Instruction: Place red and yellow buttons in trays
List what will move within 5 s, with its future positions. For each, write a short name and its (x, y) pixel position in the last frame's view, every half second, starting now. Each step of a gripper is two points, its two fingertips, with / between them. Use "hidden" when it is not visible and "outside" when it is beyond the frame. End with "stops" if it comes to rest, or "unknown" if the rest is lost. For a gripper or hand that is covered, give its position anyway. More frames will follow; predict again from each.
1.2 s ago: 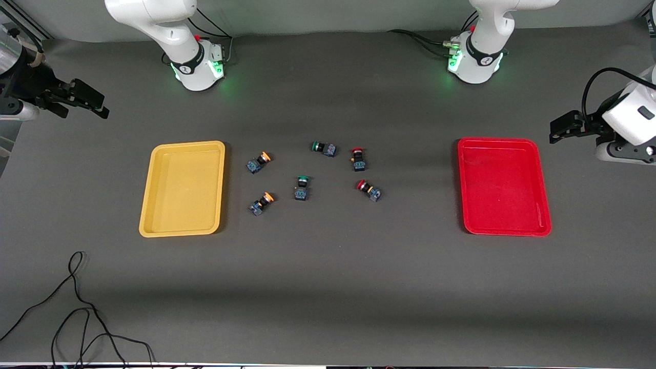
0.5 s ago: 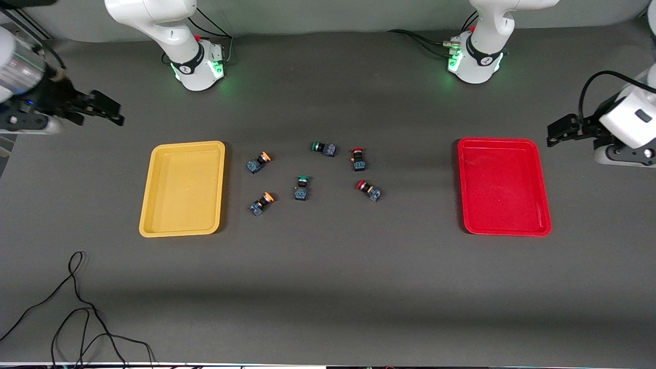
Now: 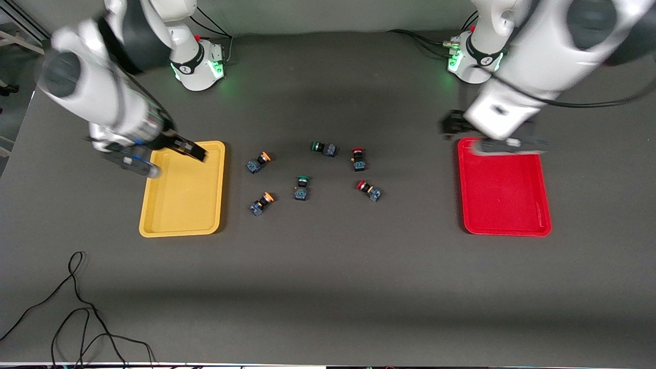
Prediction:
yellow-capped button: (259, 162) (259, 162) (259, 162) (257, 161) (256, 161) (214, 165) (182, 170) (188, 173) (189, 173) hidden hidden
red-capped button: (358, 159) (358, 159) (358, 159) hidden hidden hidden hidden (490, 179) (483, 190) (485, 191) hidden
robot's left gripper: (450, 137)/(489, 135) (356, 132)/(390, 128) (350, 154)/(379, 151) (345, 162)/(371, 159) (353, 165)/(364, 163) (360, 164)/(373, 161) (431, 161)/(445, 159) (494, 188)/(507, 186) (479, 198)/(499, 196) (496, 180)/(529, 176) (423, 190)/(450, 174)
robot's right gripper: (174, 146)/(202, 158) (235, 160)/(255, 175) (248, 162)/(266, 177) (246, 157)/(264, 172) (251, 162)/(259, 169) (205, 164)/(214, 171) (180, 169)/(189, 175) (169, 170)/(189, 184) (200, 185)/(219, 204) (244, 197)/(260, 217) (249, 197)/(264, 215)

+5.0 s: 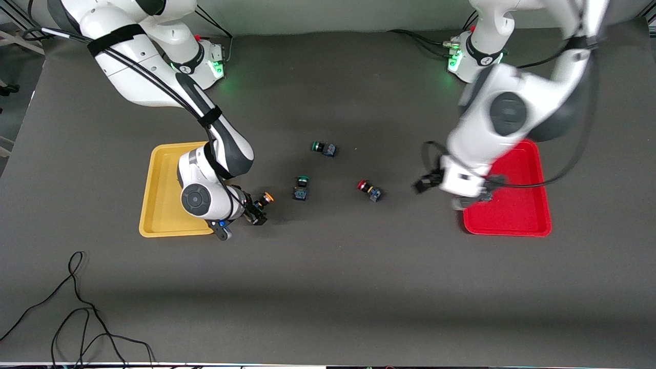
yellow-capped button: (261, 203) (258, 201) (190, 198) (177, 202) (181, 206) (184, 211) stops
red-capped button: (369, 190) (369, 190) hidden hidden hidden (492, 174) (511, 189) (512, 193) stops
robot's left gripper: (420, 190)/(448, 175) (366, 202)/(386, 183) (365, 203)/(383, 185) (369, 197)/(375, 191) (393, 187)/(403, 183) (499, 177)/(511, 176) (509, 188)/(519, 188) (526, 190)/(548, 191) (560, 164)/(599, 165) (556, 138)/(599, 142) (548, 147)/(592, 152)
robot's right gripper: (249, 197)/(264, 215) (252, 203)/(258, 210) (182, 198)/(190, 204) (174, 206)/(181, 211) (175, 209)/(182, 214) (174, 208)/(184, 217) (151, 203)/(171, 220) (104, 167)/(131, 177) (53, 133)/(89, 135) (52, 139)/(91, 137) (64, 140)/(103, 138)

